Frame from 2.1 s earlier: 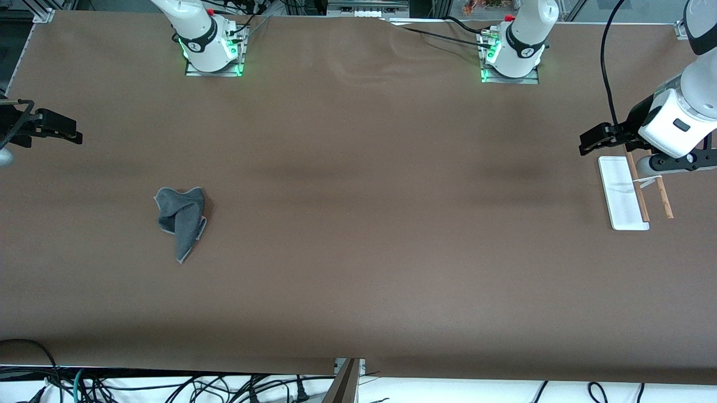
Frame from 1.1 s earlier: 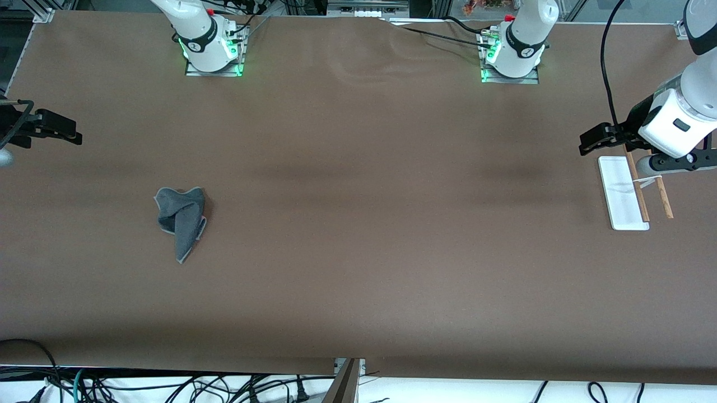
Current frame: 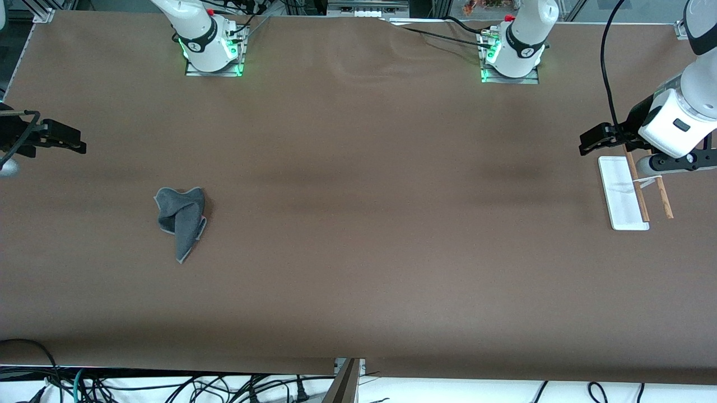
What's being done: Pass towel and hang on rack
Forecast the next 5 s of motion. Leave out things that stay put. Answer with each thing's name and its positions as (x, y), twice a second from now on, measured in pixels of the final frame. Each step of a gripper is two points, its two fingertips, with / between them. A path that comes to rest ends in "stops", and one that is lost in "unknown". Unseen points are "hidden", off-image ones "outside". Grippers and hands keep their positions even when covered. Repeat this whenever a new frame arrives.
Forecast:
grey and pink towel: (183, 219) (183, 219) (183, 219) (183, 219) (183, 219) (183, 219) (183, 219) (184, 224) (187, 241) (242, 247) (289, 216)
robot's right gripper: (36, 152)/(82, 149) (78, 182)/(120, 176) (120, 221)/(157, 214) (146, 243)/(178, 238) (158, 254)/(189, 250) (165, 255)/(194, 251) (171, 252)/(193, 249) (182, 251)/(183, 251) (180, 259)/(181, 258) (219, 238)/(220, 238) (283, 198)/(284, 198)

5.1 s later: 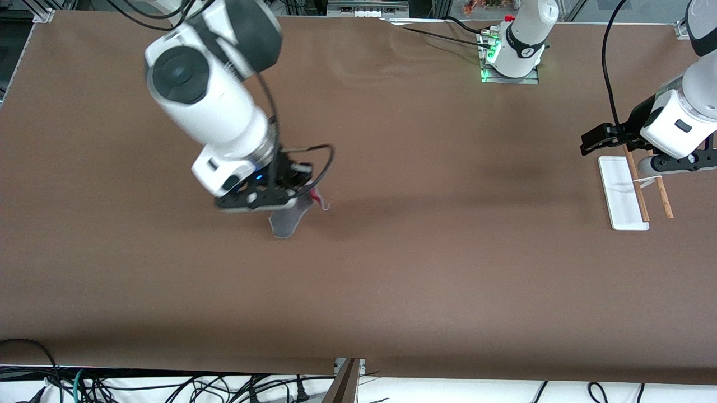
grey and pink towel: (295, 212) (371, 163) (376, 158) (377, 157) (380, 159) (379, 159) (376, 160) (372, 161) (380, 160) (419, 194) (480, 207)
robot's left gripper: (584, 150)/(626, 146) (566, 148)/(605, 148) (526, 155)/(557, 163) (486, 150)/(508, 172) (442, 143)/(456, 174) (409, 145)/(424, 177) (399, 143)/(413, 174) (397, 153)/(402, 165) (406, 164)/(407, 165) (439, 178)/(439, 178) (496, 176)/(496, 176)
robot's right gripper: (292, 192)/(293, 192) (365, 148)/(366, 148) (381, 133)/(381, 133) (383, 135)/(384, 135) (385, 136)/(386, 135) (386, 135)/(386, 135) (386, 135)/(387, 135) (386, 135)/(387, 135) (386, 136)/(387, 136) (369, 141)/(394, 139) (305, 181)/(347, 176)

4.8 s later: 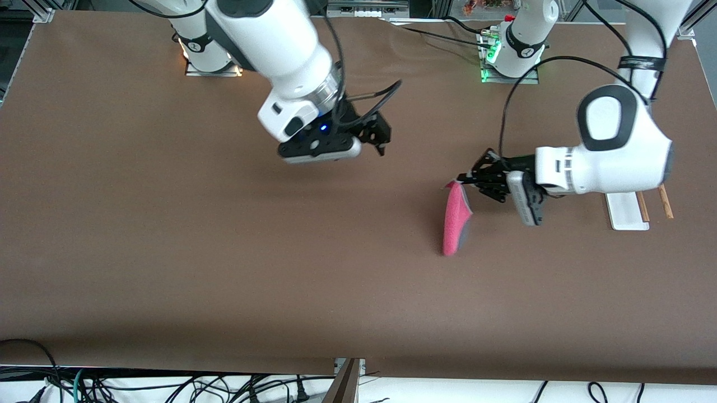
grey and pink towel: (456, 217) (509, 194) (579, 197) (611, 173) (632, 170) (642, 170) (645, 171) (647, 169) (636, 171) (630, 172) (630, 172)
robot's left gripper: (458, 178)/(458, 179) (547, 169)/(547, 170) (612, 161)/(612, 162) (660, 139)/(660, 139) (685, 136)/(685, 137) (703, 141)/(703, 142) (716, 146)/(716, 146) outside outside outside outside
robot's right gripper: (340, 157)/(381, 153) (263, 198)/(306, 193) (169, 228)/(212, 222) (52, 197)/(100, 194) (31, 155)/(80, 155) (36, 136)/(84, 135) (35, 137)/(82, 135) (37, 138)/(84, 137) stops

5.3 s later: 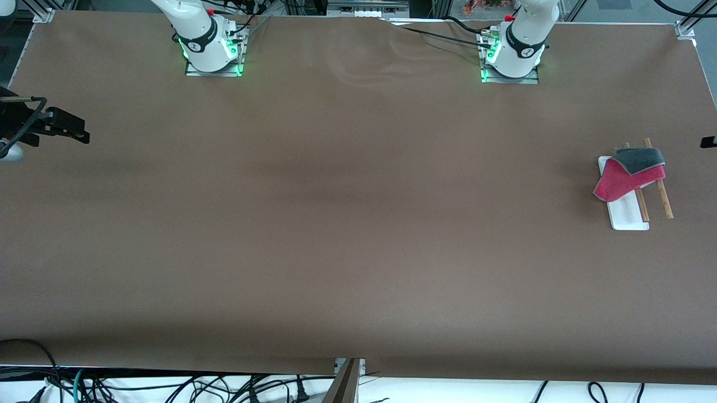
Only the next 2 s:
robot's left gripper: (701, 144)/outside (635, 134)/(673, 140) (609, 130)/(650, 134) (604, 131)/(646, 134) (594, 135)/(635, 139)

